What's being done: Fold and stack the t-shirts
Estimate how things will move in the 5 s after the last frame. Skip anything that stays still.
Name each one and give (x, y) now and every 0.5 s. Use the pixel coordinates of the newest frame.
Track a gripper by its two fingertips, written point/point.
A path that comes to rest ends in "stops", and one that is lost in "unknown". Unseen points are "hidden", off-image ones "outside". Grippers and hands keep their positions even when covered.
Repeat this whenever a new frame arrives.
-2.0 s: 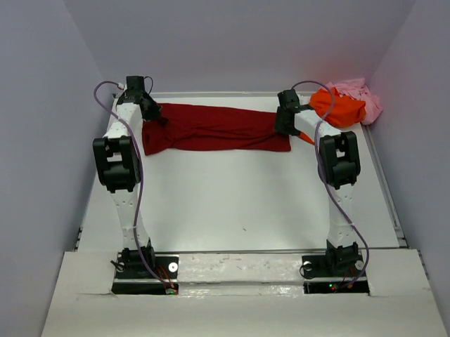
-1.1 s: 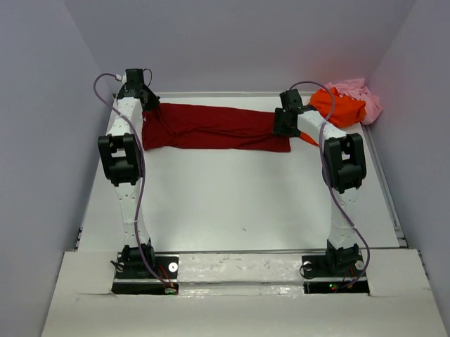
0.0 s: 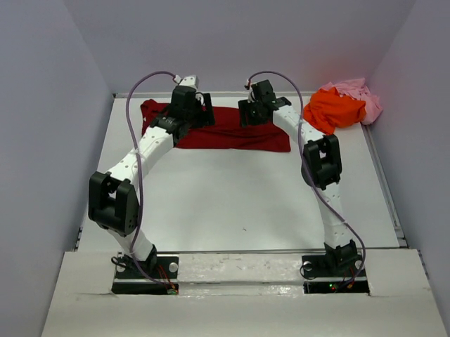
robot's left gripper: (194, 119)/(213, 117) (197, 120)/(217, 119) (197, 120)/(217, 119) (198, 121)/(217, 119) (198, 121)/(218, 120) (200, 122)/(220, 121) (202, 124)/(221, 123) (203, 124)/(222, 124) (204, 126)/(223, 125) stops
robot's right gripper: (239, 126)/(251, 124) (230, 140)/(239, 137) (237, 140)/(237, 140) (237, 137)/(237, 137) (238, 131)/(238, 131) (237, 132)/(240, 131) (239, 132)/(239, 132) (242, 130)/(242, 130) (242, 134)/(252, 130) (253, 141)/(264, 137) (259, 149)/(270, 148)

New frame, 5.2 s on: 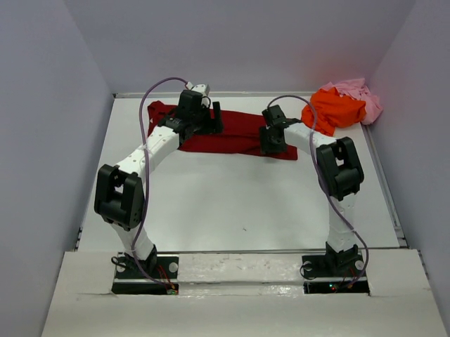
dark red t-shirt: (219, 132) (228, 138) (226, 150) (222, 162) (219, 167) (216, 169) (212, 173) stops
robot's left gripper: (204, 128)/(223, 127) (197, 127)/(217, 125) (188, 143)/(207, 140) (181, 143)/(198, 139) (180, 129)/(196, 125) (188, 122)/(203, 118) (191, 113)/(206, 110) (155, 80)/(178, 74) (160, 156)/(180, 153) (164, 153)/(184, 151) (164, 152)/(184, 151)
robot's right gripper: (265, 154)/(276, 153) (272, 164)/(283, 164) (258, 186)/(268, 184) (239, 207)/(249, 203) (218, 220)/(228, 215) (195, 231)/(205, 224) (188, 234)/(197, 227) (192, 182)/(203, 174) (203, 138)/(213, 134) (195, 127)/(205, 123) (209, 128)/(218, 127)

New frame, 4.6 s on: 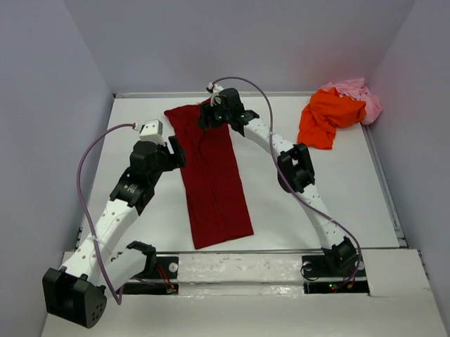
dark red t-shirt: (212, 173) (213, 173) (219, 167) (225, 162) stops
robot's left gripper: (164, 153)/(184, 151) (164, 152)/(184, 151) (165, 152)/(185, 151) (165, 152)/(185, 151) (171, 156)/(190, 154) (186, 188)/(201, 181) (192, 209)/(206, 202) (192, 219)/(209, 213) (196, 226)/(212, 220) (197, 230)/(208, 226) (192, 226)/(209, 220)
robot's right gripper: (197, 125)/(206, 122) (210, 128)/(218, 127) (226, 123)/(236, 123) (240, 115)/(250, 115) (249, 131)/(258, 132) (252, 189)/(263, 189) (254, 210)/(265, 211) (239, 214)/(250, 215) (236, 215)/(246, 216) (238, 222)/(244, 222) (237, 223)/(245, 223)

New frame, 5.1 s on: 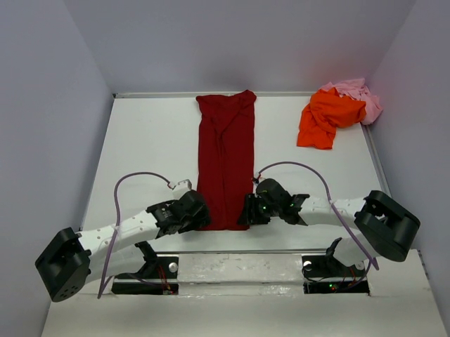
dark red t-shirt: (225, 161) (225, 161) (229, 171) (229, 165) (227, 154) (227, 150) (227, 147) stops
robot's left gripper: (192, 225)/(209, 219) (200, 221)/(200, 221) (210, 233)/(210, 233) (215, 218)/(215, 218) (197, 185)/(197, 185) (201, 172)/(201, 172) (200, 160)/(200, 160) (205, 159)/(205, 159) (202, 144)/(215, 141) (173, 117)/(191, 112) (173, 118)/(191, 114)
robot's right gripper: (237, 223)/(245, 223) (243, 225)/(243, 225) (250, 232)/(250, 232) (257, 218)/(257, 218) (250, 193)/(250, 193) (250, 172)/(250, 172) (249, 156)/(249, 156) (248, 158)/(248, 158) (244, 154)/(258, 152) (240, 139)/(257, 136) (231, 157)/(246, 153)

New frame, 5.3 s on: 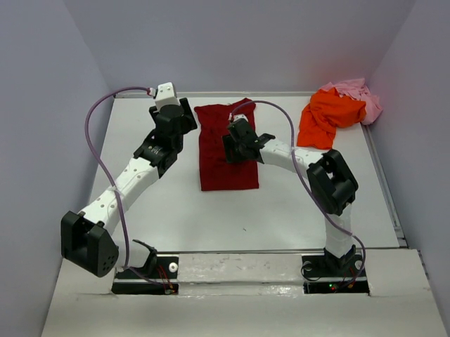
dark red t-shirt: (228, 146) (228, 146) (229, 141) (229, 141) (229, 141) (229, 141) (229, 141) (229, 141) (233, 139) (236, 137) (237, 137)
robot's right gripper: (229, 157)/(244, 154) (227, 154)/(241, 151) (232, 136)/(247, 133) (240, 136)/(253, 134) (245, 135)/(254, 133) (247, 136)/(255, 134) (249, 140)/(250, 140) (252, 140)/(252, 140) (256, 132)/(256, 132) (260, 122)/(260, 122) (257, 134)/(272, 131)

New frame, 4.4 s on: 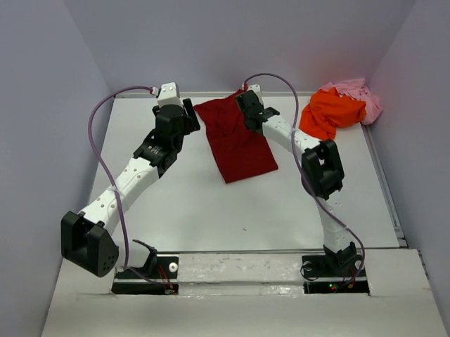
dark red t-shirt: (236, 137) (237, 137) (237, 138) (237, 138) (228, 142) (226, 143) stops
robot's left gripper: (176, 118)/(194, 114) (176, 118)/(194, 114) (176, 118)/(194, 114) (176, 118)/(194, 114) (177, 118)/(195, 115) (177, 118)/(195, 115) (194, 175)/(207, 170) (190, 187)/(208, 178) (192, 193)/(210, 184) (197, 187)/(212, 179) (205, 184)/(207, 183)
robot's right gripper: (259, 122)/(259, 122) (257, 133)/(272, 130) (259, 136)/(275, 133) (246, 161)/(262, 158) (229, 170)/(244, 167) (230, 164)/(247, 161) (254, 180)/(271, 178) (250, 193)/(268, 193) (249, 184)/(266, 186) (243, 177)/(259, 180) (244, 175)/(255, 177)

